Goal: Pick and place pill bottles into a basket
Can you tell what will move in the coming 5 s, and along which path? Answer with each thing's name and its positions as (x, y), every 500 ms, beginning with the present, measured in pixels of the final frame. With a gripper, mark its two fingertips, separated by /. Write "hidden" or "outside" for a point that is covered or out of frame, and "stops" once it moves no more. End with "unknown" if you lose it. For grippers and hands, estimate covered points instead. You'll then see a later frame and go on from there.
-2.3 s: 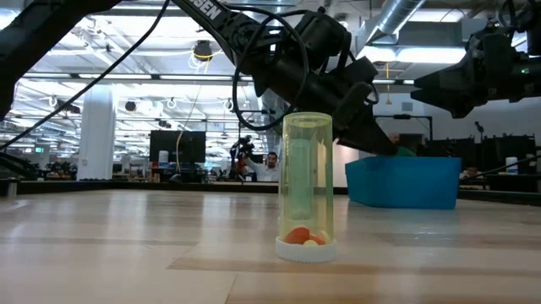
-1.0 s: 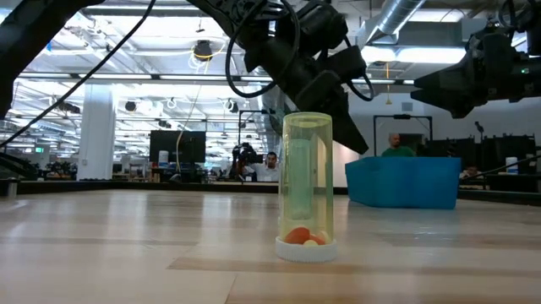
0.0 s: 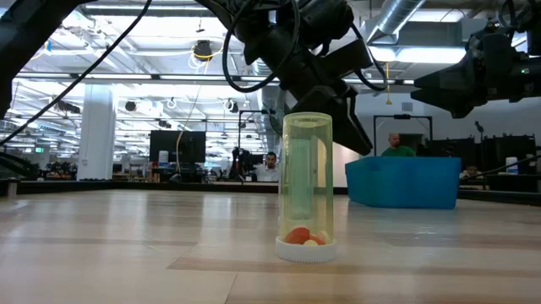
robot's left gripper: (369, 148)/(366, 152) (370, 128)/(370, 129) (294, 52)/(294, 52) (194, 26)/(194, 26) (162, 36)/(162, 36) (155, 42)/(155, 42) (142, 45)/(142, 45) (134, 58)/(134, 58) (137, 63)/(137, 63) stops
robot's right gripper: (414, 85)/(410, 95) (414, 85)/(410, 95) (414, 85)/(410, 95) (414, 85)/(410, 95) (414, 85)/(410, 95) (414, 85)/(410, 95) (413, 85)/(410, 95) (414, 85)/(410, 95) (413, 84)/(410, 94) (421, 78)/(419, 91) (432, 126)/(433, 127)

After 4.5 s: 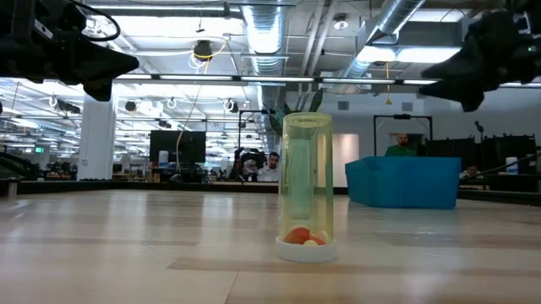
blue plastic basket: (403, 182) (403, 182) (403, 182) (403, 182) (391, 182) (358, 181) (320, 180) (292, 179) stops
robot's right gripper: (421, 78)/(419, 91) (432, 126)/(433, 127) (441, 156)/(441, 156) (439, 178)/(439, 178) (420, 190)/(420, 190) (384, 181)/(384, 181) (343, 183)/(343, 183) (326, 174)/(326, 174) (357, 126)/(358, 126) (381, 45)/(372, 64) (343, 113)/(341, 119)

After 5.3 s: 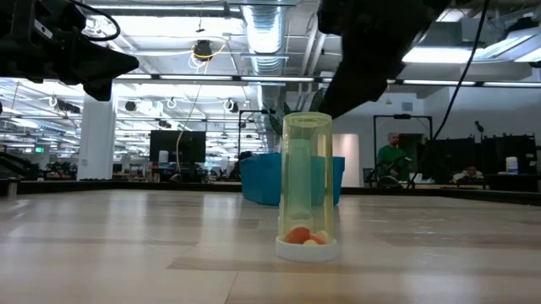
small yellowish pill bottle with white cap: hidden hidden hidden hidden hidden hidden hidden (290, 186) (270, 149) (276, 147) hidden
robot's right gripper: (320, 113)/(320, 120) (302, 124)/(304, 129) (296, 132)/(299, 137) (292, 142)/(294, 148) (290, 144)/(293, 149) (290, 144)/(293, 149) (286, 166)/(289, 170) (282, 160)/(284, 163) (261, 115)/(263, 117) (277, 132)/(280, 133) (281, 151)/(285, 152)

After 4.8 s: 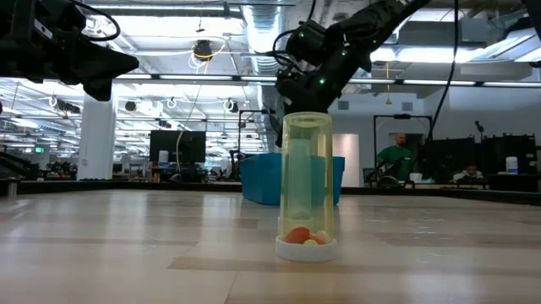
robot's right gripper: (278, 143)/(281, 145) (284, 158)/(287, 159) (284, 158)/(289, 160) (282, 157)/(290, 160) (280, 101)/(284, 108) (305, 90)/(308, 101) (305, 146)/(307, 151) (289, 157)/(291, 162) (281, 151)/(283, 155) (282, 79)/(284, 83) (286, 143)/(289, 144)

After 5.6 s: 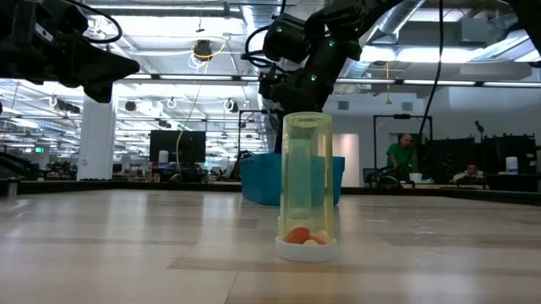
pale green pill bottle with white cap: (299, 179) (299, 179) (299, 179) (299, 179) (299, 179) (299, 179) (302, 183) (309, 191) (316, 200) (318, 202) (325, 202)
robot's right gripper: (276, 156)/(280, 157) (278, 134)/(282, 136) (296, 47)/(301, 70) (298, 108)/(308, 125) (296, 139)/(309, 151) (284, 139)/(296, 151) (289, 142)/(297, 151) (293, 151)/(296, 153) (311, 137)/(311, 137) (335, 143)/(322, 145) (322, 170)/(305, 168)

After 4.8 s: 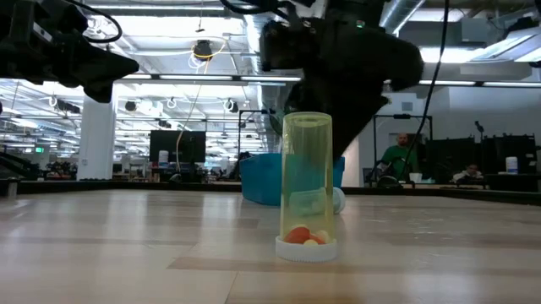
pale green pill bottle with white cap: (318, 202) (336, 202) (341, 202) (284, 161) (262, 69) (271, 49) (250, 49) (237, 41) (236, 45) (237, 51) (234, 45)
robot's left gripper: (137, 67)/(137, 67) (137, 69)/(137, 69) (138, 73)/(138, 73) (137, 73)/(137, 73) (138, 73)/(138, 73) (130, 38)/(130, 38) (159, 51)/(158, 51) (237, 63)/(235, 53) (233, 48)/(231, 37) (227, 32)/(224, 20) (228, 32)/(225, 20)
robot's right gripper: (325, 169)/(308, 166) (327, 193)/(309, 188) (343, 215)/(328, 209) (289, 185)/(285, 184) (241, 50)/(244, 57) (264, 37)/(267, 46) (236, 48)/(239, 56) (227, 37)/(229, 45) (226, 37)/(229, 45) (227, 49)/(230, 55) (230, 42)/(234, 48)

